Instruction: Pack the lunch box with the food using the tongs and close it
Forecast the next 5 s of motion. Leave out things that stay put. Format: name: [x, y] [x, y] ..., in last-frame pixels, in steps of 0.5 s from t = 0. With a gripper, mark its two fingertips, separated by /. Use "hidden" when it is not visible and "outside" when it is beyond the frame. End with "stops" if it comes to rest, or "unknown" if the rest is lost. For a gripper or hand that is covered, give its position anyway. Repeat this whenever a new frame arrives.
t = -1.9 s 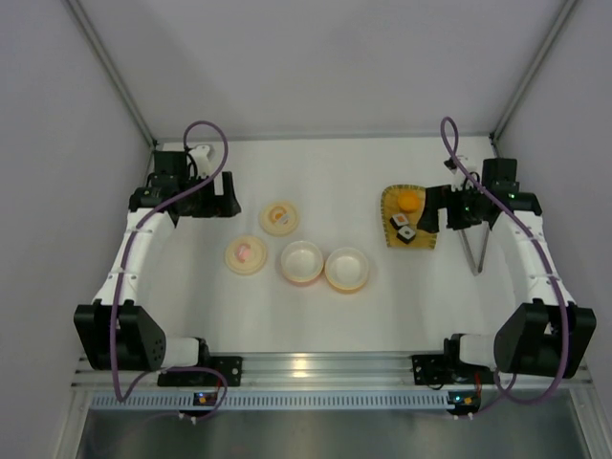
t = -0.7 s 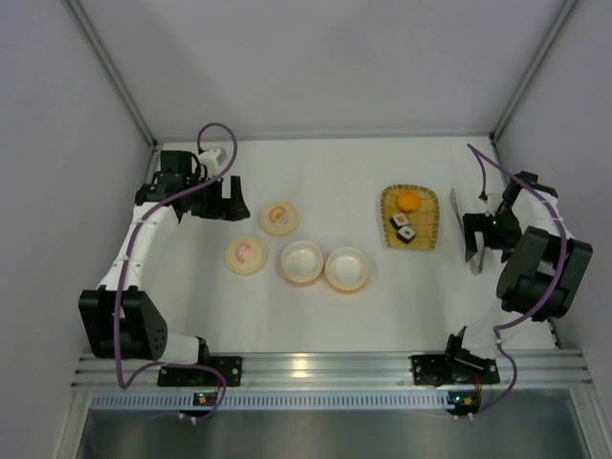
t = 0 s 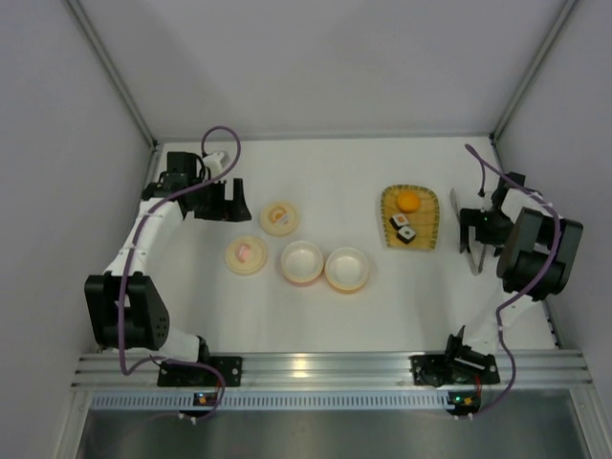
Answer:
metal tongs: [474, 230] [476, 229] [476, 228] [476, 227] [476, 227] [475, 228] [474, 229] [473, 229] [473, 230] [478, 219] [483, 208]
robot's right gripper: [461, 251]/[493, 254] [462, 237]/[492, 241] [462, 230]/[491, 234] [467, 229]/[484, 231] [463, 232]/[480, 234] [468, 229]/[485, 231] [463, 232]/[484, 234] [461, 234]/[487, 235] [462, 236]/[489, 237] [465, 239]/[482, 240] [475, 218]/[493, 217]

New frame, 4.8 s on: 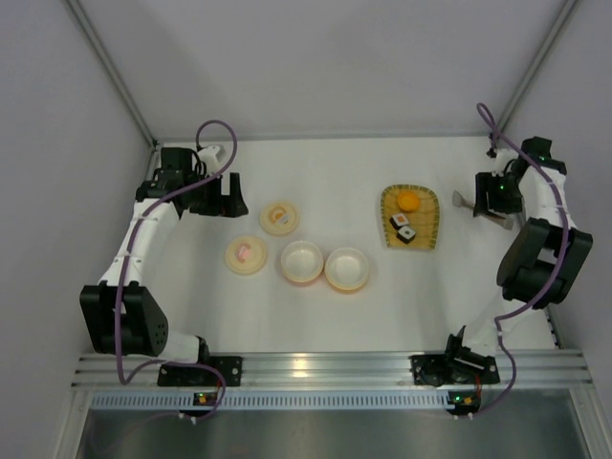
metal tongs: [482, 209] [484, 206] [480, 201] [464, 226] [450, 238] [448, 237] [446, 236] [445, 232] [433, 230] [404, 242] [393, 254]
sushi roll with green centre: [406, 234] [406, 234] [406, 234] [406, 234] [406, 234] [406, 234] [406, 234] [406, 230] [388, 226] [354, 241] [347, 259]
robot's right gripper: [476, 215]/[494, 215] [478, 212]/[494, 210] [472, 209]/[486, 202] [455, 237]/[467, 230] [443, 248]/[455, 240] [442, 245]/[455, 239] [438, 245]/[450, 239] [440, 243]/[447, 239] [435, 230]/[441, 224] [396, 260]/[400, 251] [388, 264]/[391, 255]

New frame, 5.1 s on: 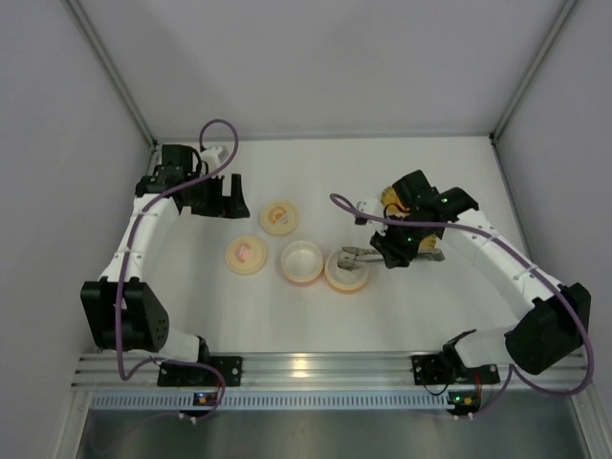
metal tongs: [391, 256] [390, 256] [392, 250] [396, 238] [409, 226] [425, 224] [435, 223] [434, 224] [442, 219] [437, 217] [435, 218]
robot's right gripper: [388, 264]/[391, 255] [386, 264]/[390, 255] [387, 268]/[390, 255] [386, 265]/[391, 253] [410, 229]/[419, 220] [428, 228]/[440, 221] [432, 231]/[444, 226] [427, 232]/[439, 227] [434, 225]/[445, 222] [429, 224]/[441, 221] [426, 225]/[439, 223]

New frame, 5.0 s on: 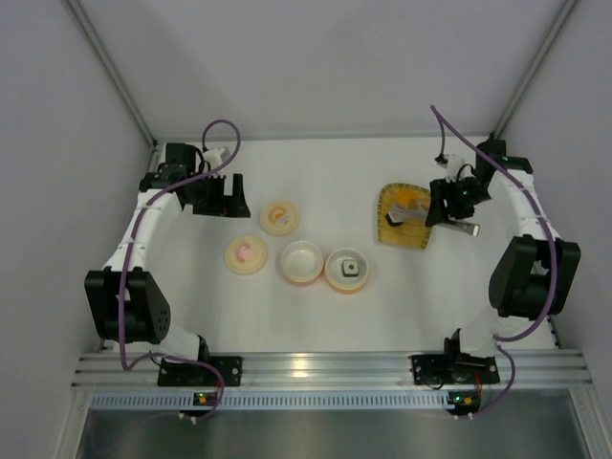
metal tongs: [435, 218] [432, 221] [430, 224] [428, 218] [415, 223] [394, 244] [389, 257] [386, 256] [384, 255] [405, 229] [434, 208]
sushi roll with red centre: [395, 218] [395, 218] [395, 218] [388, 211] [368, 218] [347, 247] [344, 266] [345, 269] [342, 275] stops
robot's right gripper: [427, 225]/[439, 222] [424, 227]/[436, 225] [421, 229]/[432, 228] [424, 229]/[432, 227] [405, 229]/[411, 223] [388, 259]/[390, 250] [387, 265]/[389, 255] [386, 266]/[388, 256] [382, 268]/[387, 249] [397, 231]/[405, 219] [429, 215]/[441, 210]

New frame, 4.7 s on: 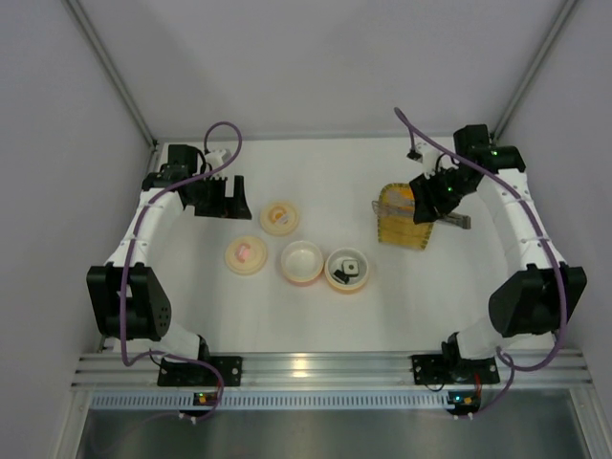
metal tongs: [422, 212] [445, 205] [450, 204] [448, 206] [451, 202] [440, 198] [384, 224] [357, 237] [347, 241] [344, 242] [341, 237]
round orange food piece: [406, 199] [406, 199] [406, 199] [406, 199] [407, 192] [391, 186] [331, 231] [306, 253] [302, 258] stops
robot's right gripper: [415, 221]/[426, 213] [441, 210]/[453, 208] [441, 211]/[451, 212] [436, 212]/[445, 213] [445, 210]/[449, 211] [434, 197]/[437, 198] [369, 232]/[371, 230] [354, 245]/[356, 242] [344, 249]/[346, 246] [341, 250]/[344, 246] [337, 245]/[341, 238]

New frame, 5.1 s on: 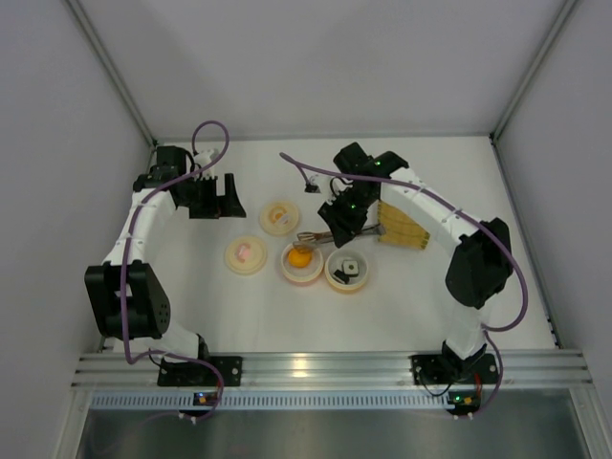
metal tongs: [340, 235] [363, 203] [463, 197] [492, 219] [487, 228] [484, 238] [481, 244] stops
robot's left gripper: [219, 216]/[245, 214] [218, 216]/[244, 215] [216, 213]/[242, 214] [216, 213]/[242, 214] [216, 213]/[242, 214] [216, 213]/[242, 214] [215, 213]/[242, 214] [214, 214]/[241, 215] [207, 215]/[235, 218] [222, 248]/[239, 254] [229, 252]/[245, 257]
robot's right gripper: [337, 245]/[342, 238] [355, 214]/[361, 208] [456, 199]/[466, 199] [485, 223]/[495, 224] [479, 231]/[493, 232] [473, 248]/[490, 247] [471, 251]/[495, 249] [468, 252]/[497, 250] [482, 197]/[515, 194] [457, 200]/[488, 195] [453, 205]/[483, 202]

